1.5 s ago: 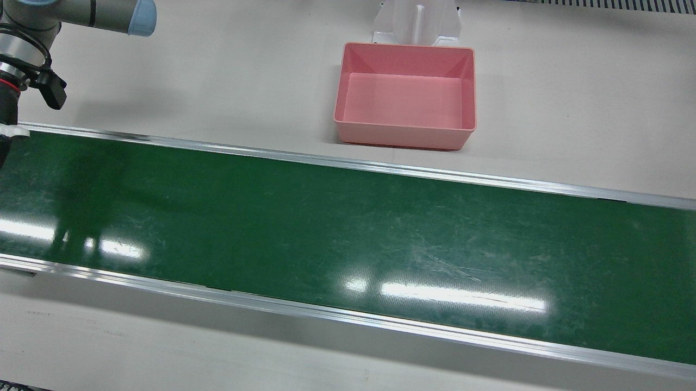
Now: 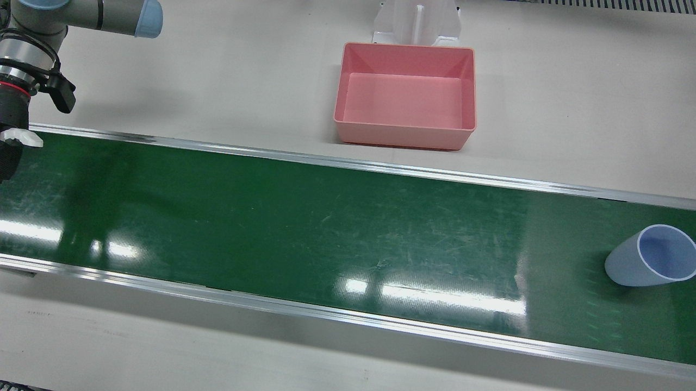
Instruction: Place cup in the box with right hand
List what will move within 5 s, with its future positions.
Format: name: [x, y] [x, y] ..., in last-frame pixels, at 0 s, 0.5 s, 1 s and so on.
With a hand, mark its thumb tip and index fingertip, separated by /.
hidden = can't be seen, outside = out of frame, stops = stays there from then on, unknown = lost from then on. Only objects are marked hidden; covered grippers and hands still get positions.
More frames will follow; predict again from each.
light blue plastic cup: [651, 256] [608, 250] [566, 244] [501, 234] [440, 226] [384, 218] [330, 212] [274, 205] [213, 197] [156, 190] [131, 186]
white five-fingered robot hand: [42, 143]/[0, 230] [46, 145]/[0, 232] [50, 147]/[0, 233] [103, 151]/[50, 236] [129, 154]/[73, 236] [134, 154]/[75, 234] [135, 156]/[77, 234] [136, 156]/[79, 235] [137, 156]/[80, 237] [139, 155]/[81, 238] [143, 155]/[86, 238]

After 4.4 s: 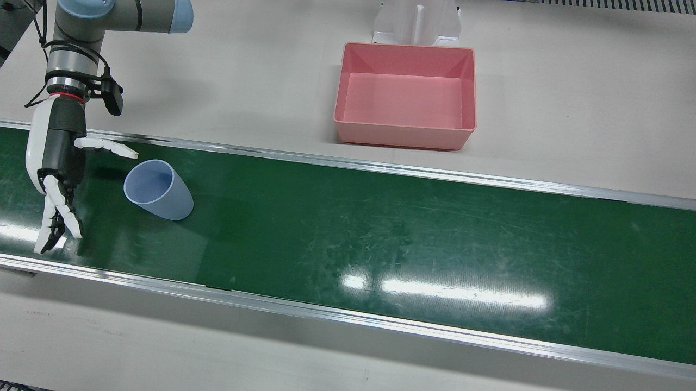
light blue plastic cup: [159, 190] [134, 187] [110, 178] [88, 163] [144, 126] [257, 74] [370, 22] [397, 21] [402, 35] [389, 66] [376, 97]
white five-fingered robot hand: [138, 155]/[80, 238] [142, 155]/[85, 238] [139, 154]/[91, 228] [124, 149]/[98, 204] [176, 117]/[169, 165] [278, 64]/[286, 113] [380, 11]/[402, 61] [398, 6]/[429, 62] [400, 8]/[437, 70] [400, 4]/[437, 70] [399, 0]/[436, 71]

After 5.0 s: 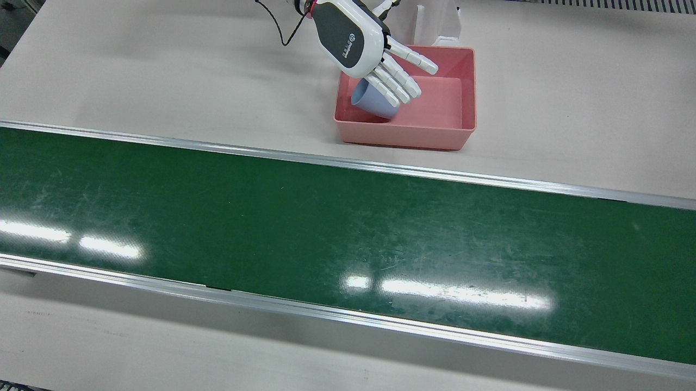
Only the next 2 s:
light blue plastic cup: [375, 98] [377, 93] [375, 89] [372, 87] [368, 84]
white five-fingered robot hand: [399, 0]/[436, 71] [390, 0]/[409, 86] outside outside outside

